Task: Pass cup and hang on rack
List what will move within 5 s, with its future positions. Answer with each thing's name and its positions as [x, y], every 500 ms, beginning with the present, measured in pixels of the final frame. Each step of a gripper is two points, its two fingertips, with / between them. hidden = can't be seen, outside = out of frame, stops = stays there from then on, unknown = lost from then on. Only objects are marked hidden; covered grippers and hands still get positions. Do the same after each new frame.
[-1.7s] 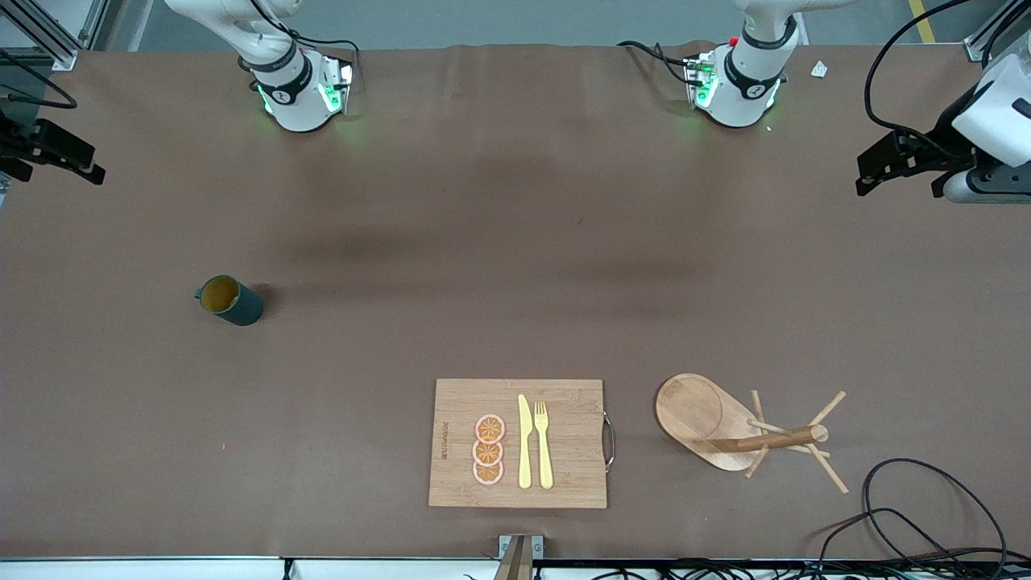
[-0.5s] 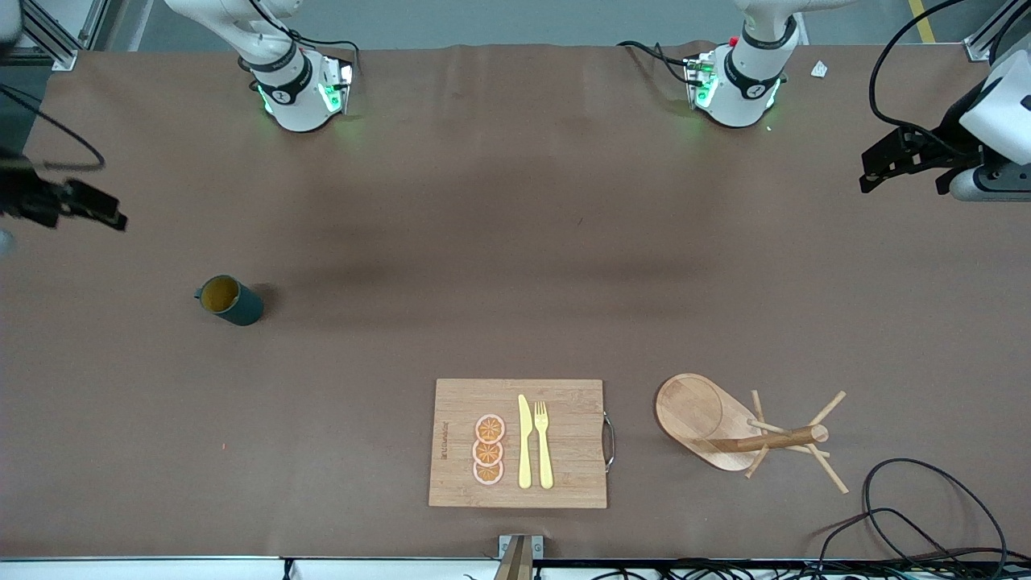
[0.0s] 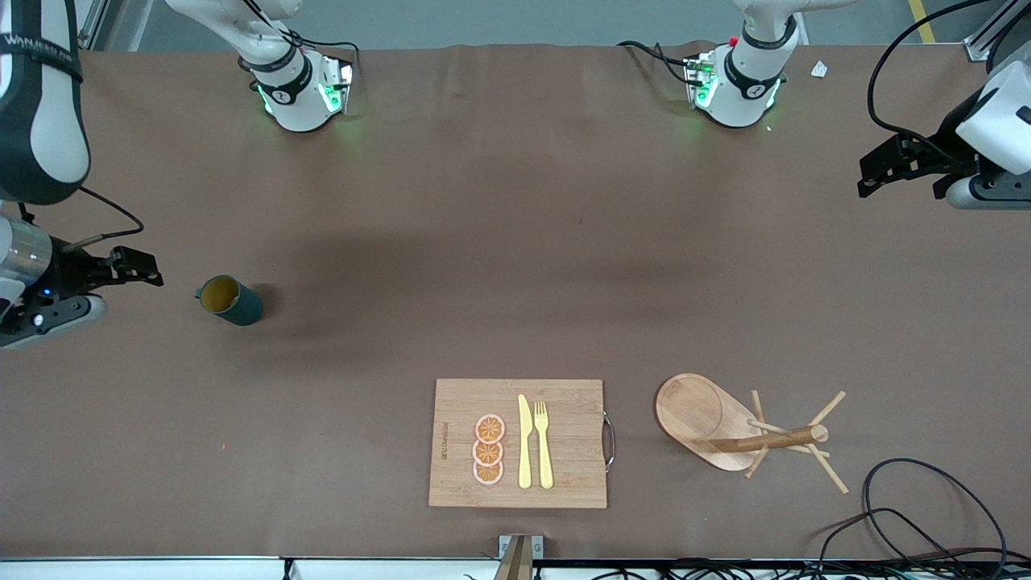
dark teal cup: [230, 300] [230, 300] [232, 303] [235, 305] [261, 295] [325, 281] [417, 267] [505, 257] [532, 259] stops
robot's right gripper: [102, 302]/[157, 281] [143, 326]/[184, 294] [185, 339]/[214, 309] [210, 324]/[215, 318] [243, 309]/[244, 308] [301, 294]/[303, 292] [399, 274]/[401, 273] [498, 262]/[499, 262] [516, 269]/[518, 268] [511, 277]/[528, 267] [478, 272]/[520, 252]

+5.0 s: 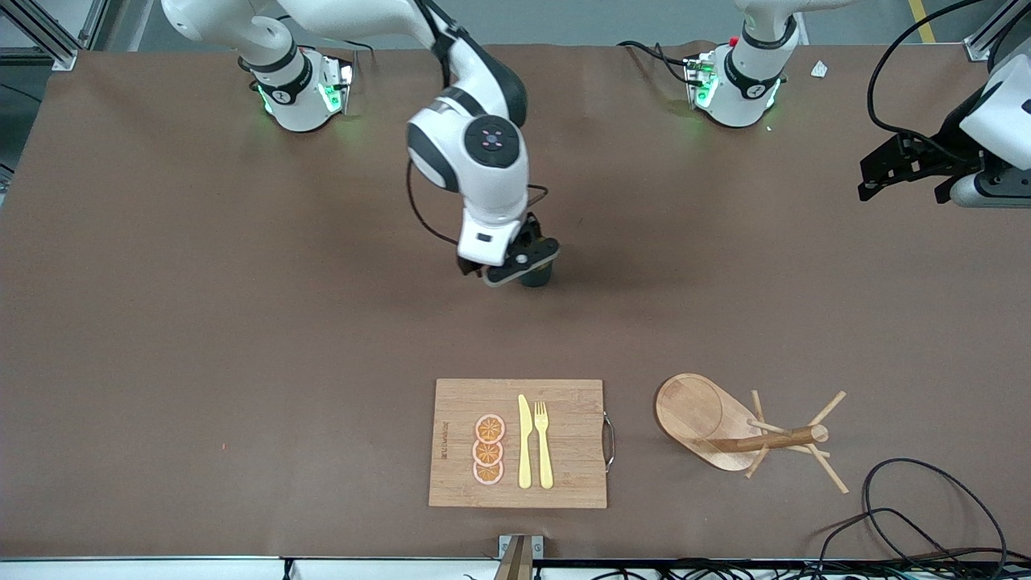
robot's left gripper: [863, 196]/[933, 198] [827, 198]/[896, 204] [724, 227]/[787, 228] [593, 229]/[649, 220] [508, 230]/[556, 213] [481, 231]/[519, 208] [480, 236]/[512, 210] [495, 245]/[520, 221] [503, 254]/[524, 233] [506, 254]/[521, 238] [509, 251]/[516, 244]
robot's right gripper: [478, 272]/[520, 252] [333, 310]/[388, 302] [198, 299]/[256, 295] [73, 275]/[133, 274] [60, 270]/[121, 270] [75, 275]/[136, 272] [76, 266]/[137, 264] [78, 236]/[139, 235] [84, 227]/[145, 226] [78, 224]/[140, 223] [72, 219]/[135, 218]

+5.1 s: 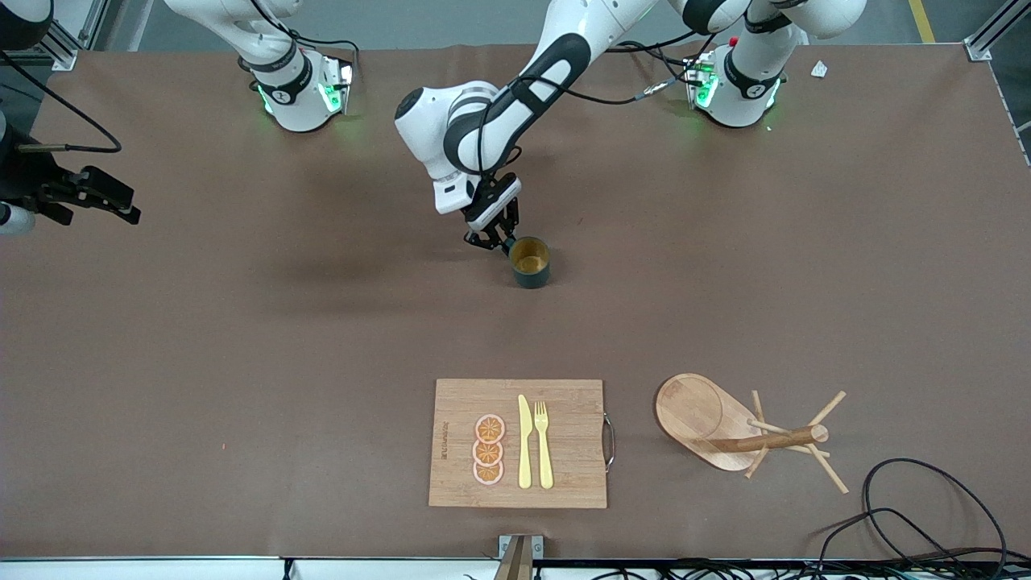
dark teal cup: [528, 263] [552, 276] [578, 292] [625, 324] [688, 367] [714, 393] [714, 403] [735, 419] [754, 429] stops
robot's left gripper: [508, 251]/[515, 245] [512, 261]/[519, 253] [553, 272]/[561, 264] [613, 307]/[620, 297] [699, 360]/[701, 348] [729, 383]/[729, 372] [725, 393]/[724, 382] [742, 409]/[740, 398] [774, 420]/[770, 409] stops
robot's right gripper: [72, 219]/[134, 218] [65, 208]/[128, 208] [57, 191]/[122, 190] [55, 182]/[120, 182] [35, 171]/[103, 171] [26, 165]/[96, 165] stops

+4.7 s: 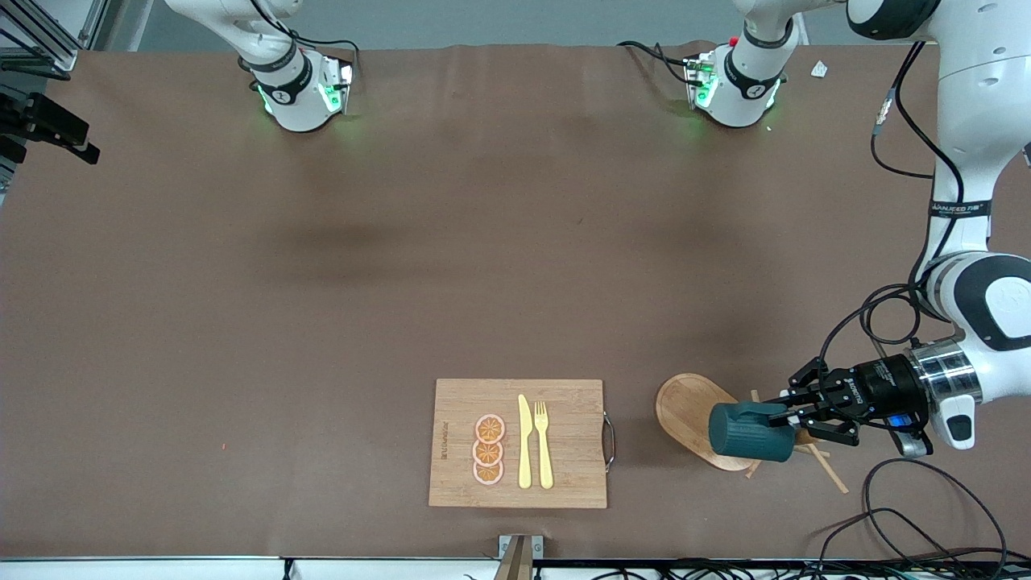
robot's left gripper: [770, 422]/[766, 411] [767, 423]/[763, 411] [779, 428]/[774, 416] [783, 428]/[778, 417] [805, 443]/[787, 401] [830, 407]/[817, 355] [804, 376]/[824, 334] [849, 339]/[899, 313] [879, 259]/[948, 245] [886, 204]/[958, 199] [864, 184]/[935, 181]

